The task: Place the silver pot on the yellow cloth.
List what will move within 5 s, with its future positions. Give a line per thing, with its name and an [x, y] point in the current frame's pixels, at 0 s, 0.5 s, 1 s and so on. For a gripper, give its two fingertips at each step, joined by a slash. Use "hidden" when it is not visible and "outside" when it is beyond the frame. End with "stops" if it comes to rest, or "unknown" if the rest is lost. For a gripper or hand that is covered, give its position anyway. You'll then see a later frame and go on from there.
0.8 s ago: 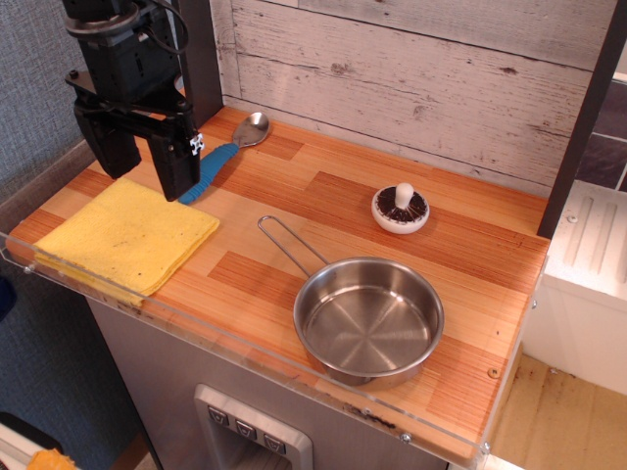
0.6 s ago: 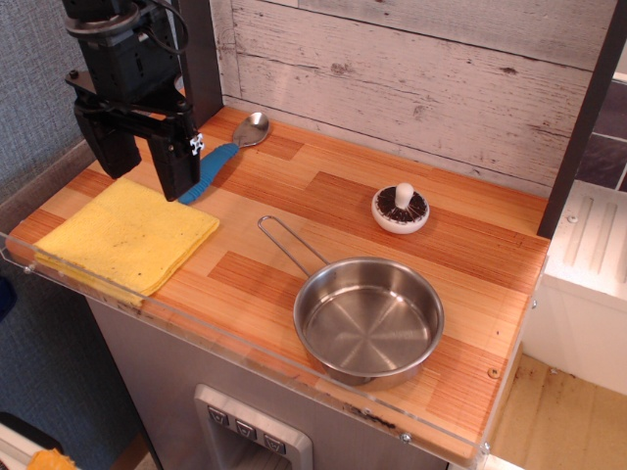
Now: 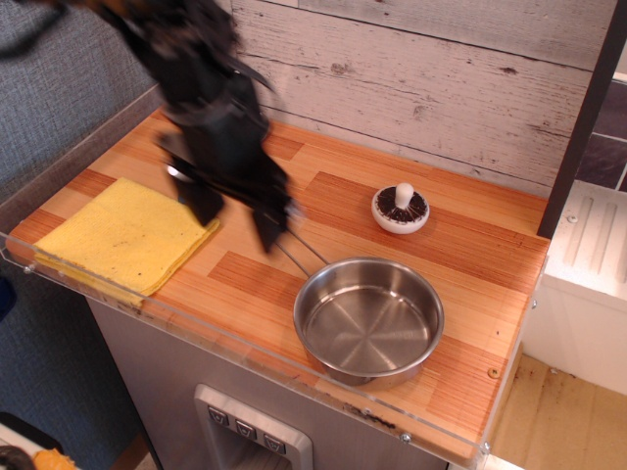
silver pot: [366, 318] [366, 318] [366, 318] [366, 318] [342, 303] [280, 263] [218, 224] [139, 193] [103, 196] [98, 212] [106, 221]
black robot gripper: [205, 224]/[267, 251] [279, 277]/[347, 311] [282, 295]/[338, 323] [284, 314]/[329, 335] [264, 308]/[297, 323] [208, 264]/[233, 276] [153, 220]/[168, 229] [80, 190]/[97, 199] [45, 192]/[61, 201] [39, 208]/[56, 217] [43, 216]/[73, 228]

